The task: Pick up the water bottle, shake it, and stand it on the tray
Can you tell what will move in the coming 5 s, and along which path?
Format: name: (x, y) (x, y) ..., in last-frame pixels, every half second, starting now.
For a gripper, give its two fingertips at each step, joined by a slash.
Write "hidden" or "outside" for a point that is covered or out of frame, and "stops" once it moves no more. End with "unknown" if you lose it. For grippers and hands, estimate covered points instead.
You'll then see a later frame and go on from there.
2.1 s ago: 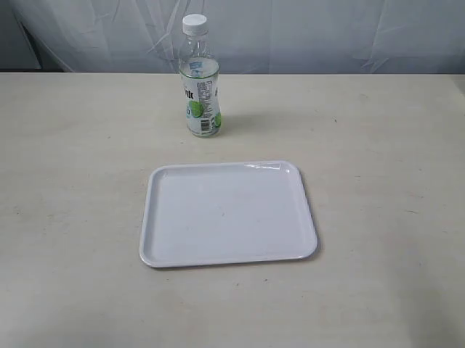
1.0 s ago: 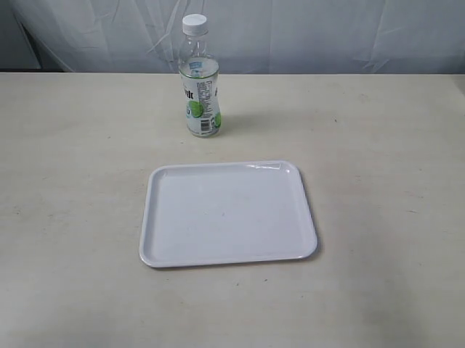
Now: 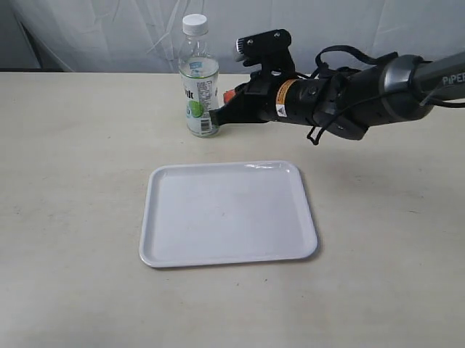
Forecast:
clear water bottle with white cap: (200, 80) (200, 80) (199, 79) (200, 75) (201, 72) (201, 72) (200, 72) (224, 65) (257, 48) (305, 78) (341, 78)
robot's right gripper: (231, 99)/(231, 99) (213, 108)/(250, 90) (180, 102)/(225, 79) (176, 86)/(223, 66) (177, 89)/(223, 74) (174, 79)/(221, 73) (186, 80)/(215, 78) (212, 77)/(244, 70) (245, 61)/(282, 47) (278, 97)/(323, 89) (287, 131)/(332, 122)

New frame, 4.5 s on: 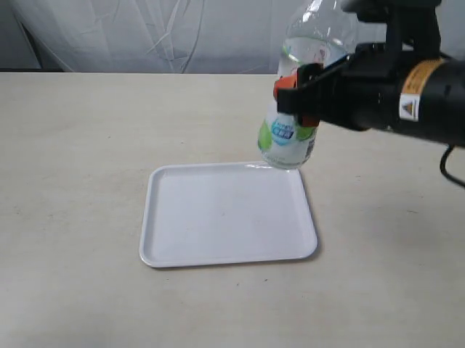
clear water bottle with white cap: (305, 78) (341, 78) (377, 79) (367, 109) (370, 115) (366, 117) (374, 115) (336, 104) (338, 119) (351, 109) (334, 83)
robot's right gripper: (278, 97)/(323, 89) (287, 131)/(332, 122) (292, 128)/(342, 108) (337, 132)/(389, 104) (377, 118)/(432, 104) (352, 112)/(407, 96) (348, 77)/(404, 58) (302, 89)/(358, 64) (305, 112)/(360, 83) (251, 163)/(298, 124) (274, 136)/(325, 116)

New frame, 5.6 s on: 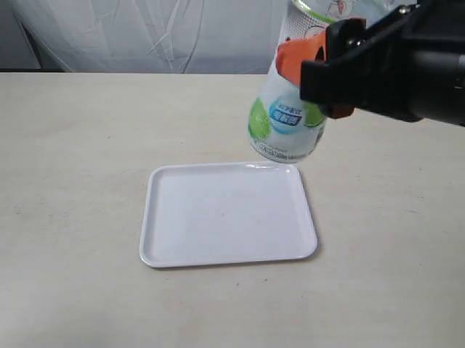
clear water bottle with white cap: (315, 52) (277, 95) (251, 122) (243, 135) (241, 154) stops
robot's right gripper: (280, 70)/(338, 57) (246, 171)/(286, 145) (224, 124)/(260, 106) (225, 162)/(256, 144) (225, 176)/(255, 158) (224, 179)/(263, 158) (238, 199)/(280, 180) (284, 222)/(286, 221) (278, 175)/(280, 174) (294, 162)/(295, 161) outside

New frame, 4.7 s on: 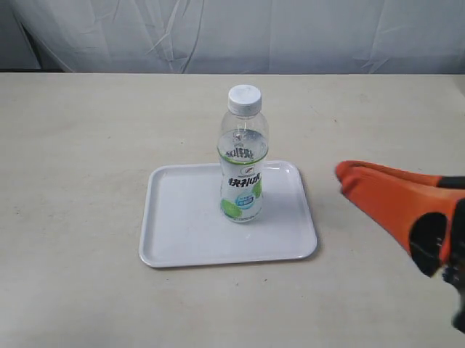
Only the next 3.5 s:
robot's right gripper: (346, 183)/(348, 181) outside outside outside outside outside stops

